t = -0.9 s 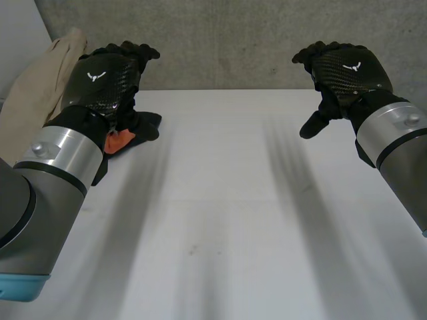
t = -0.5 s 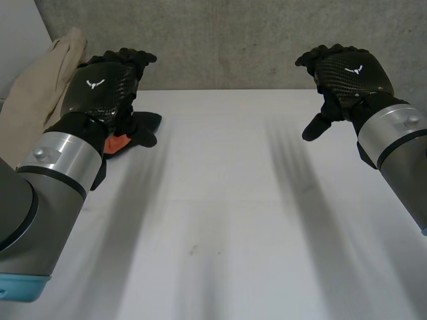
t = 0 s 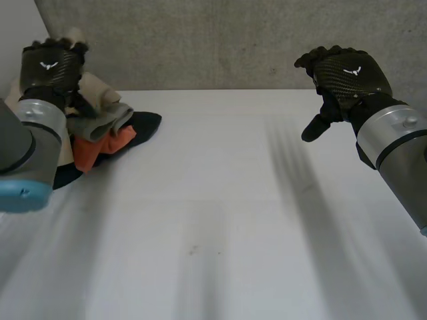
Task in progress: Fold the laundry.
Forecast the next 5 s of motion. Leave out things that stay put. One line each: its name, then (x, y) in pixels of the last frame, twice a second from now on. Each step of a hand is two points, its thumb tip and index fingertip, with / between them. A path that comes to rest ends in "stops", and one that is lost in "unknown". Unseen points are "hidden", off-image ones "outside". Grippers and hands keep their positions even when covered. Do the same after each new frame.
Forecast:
tan shorts: (55, 103) (60, 93) (137, 145) (231, 212) (248, 222) (245, 217) (242, 212) (240, 115) (239, 43) (246, 163) (245, 167)
gray towel: (99, 122) (103, 126) (90, 135) (73, 146) (70, 148) stops
left robot hand: (92, 115)/(85, 47) (58, 102)/(55, 59) (100, 151)/(107, 102) (161, 215)/(179, 154) (187, 241)/(204, 182) (203, 257)/(218, 203) (220, 273)/(232, 225) (177, 100)/(183, 70) (157, 30)/(159, 8) (183, 198)/(193, 173) (186, 177)/(197, 147)
right robot hand: (305, 138)/(296, 65) (307, 144)/(298, 72) (323, 166)/(301, 102) (341, 192)/(305, 136) (338, 203)/(306, 157) (330, 210)/(306, 174) (322, 217)/(306, 191) (329, 96)/(316, 71) (334, 37)/(328, 15) (306, 203)/(289, 177) (322, 233)/(306, 192)

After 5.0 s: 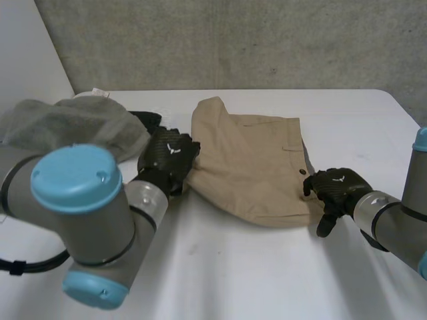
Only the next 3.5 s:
tan shorts: (245, 167) (245, 163) (257, 175) (249, 165) (241, 156) (240, 160) (248, 183) (255, 207)
left robot hand: (186, 177)/(197, 147) (189, 145)/(199, 115) (170, 221)/(183, 193) (174, 205)/(185, 179) (178, 189)/(186, 165) (181, 178)/(190, 155) (183, 177)/(197, 150) (185, 175)/(204, 146)
right robot hand: (322, 233)/(306, 192) (298, 215)/(300, 183) (347, 195)/(330, 168) (330, 186)/(315, 160) (313, 177)/(299, 153) (310, 184)/(296, 161) (328, 214)/(312, 192) (347, 244)/(328, 223)

